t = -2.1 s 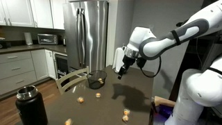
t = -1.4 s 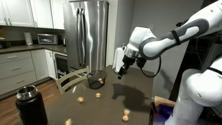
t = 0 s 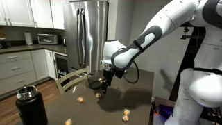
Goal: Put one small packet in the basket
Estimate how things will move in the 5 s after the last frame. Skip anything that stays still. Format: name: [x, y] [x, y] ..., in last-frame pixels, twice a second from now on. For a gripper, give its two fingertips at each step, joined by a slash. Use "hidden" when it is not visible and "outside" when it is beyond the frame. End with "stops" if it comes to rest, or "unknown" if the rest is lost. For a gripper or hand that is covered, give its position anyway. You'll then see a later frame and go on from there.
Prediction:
small wrapped orange packet: [98, 95] [98, 95] [98, 95] [98, 95] [98, 95] [99, 95] [99, 95] [98, 95] [98, 95] [104, 97] [106, 97]
gripper: [109, 86]/[105, 93] [104, 87]/[99, 94] [102, 86]/[98, 93] [102, 87]/[98, 93] [101, 88]/[96, 94] [102, 91]/[97, 97] [101, 93]/[97, 98] [100, 91]/[95, 97] [99, 93]/[96, 97] [98, 95]/[98, 96] [100, 95]/[98, 97]

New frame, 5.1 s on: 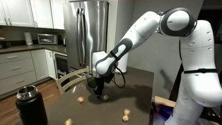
small wrapped orange packet: [106, 97] [106, 97] [106, 97] [106, 97] [106, 97] [106, 97] [107, 94] [107, 86] [105, 77] [100, 72] [96, 71]
gripper: [101, 95]/[99, 98] [106, 93]/[102, 99] [108, 92]/[103, 98] [108, 92]/[103, 99] [109, 95]/[106, 99] [109, 96]/[107, 99] [109, 95]/[108, 97] [110, 87]/[109, 88] [107, 77]/[105, 78] [102, 72]/[101, 73] [97, 71]/[96, 72]

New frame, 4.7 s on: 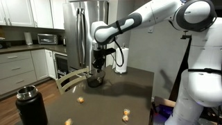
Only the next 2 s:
small wrapped orange packet: [99, 71] [95, 70] [93, 70] [94, 76] [96, 81]
gripper: [100, 71]/[99, 72] [97, 71]/[95, 71] [96, 70]/[93, 71] [98, 69]/[92, 72] [101, 70]/[94, 74]

